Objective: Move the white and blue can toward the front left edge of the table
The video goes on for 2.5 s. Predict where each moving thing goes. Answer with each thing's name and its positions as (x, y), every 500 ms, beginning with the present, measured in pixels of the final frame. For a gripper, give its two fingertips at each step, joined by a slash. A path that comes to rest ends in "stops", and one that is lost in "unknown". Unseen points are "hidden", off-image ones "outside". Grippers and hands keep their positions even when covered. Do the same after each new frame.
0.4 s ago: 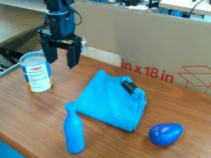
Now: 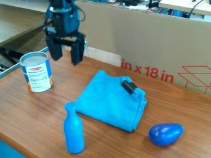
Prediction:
white and blue can: (37, 72) (37, 72) (37, 72) (30, 80) (23, 88) (17, 94)
black robot gripper: (57, 60)/(75, 65) (59, 43)/(77, 47) (59, 43)/(76, 47) (43, 55)/(61, 60) (27, 68)/(47, 73) (15, 79)/(35, 83)

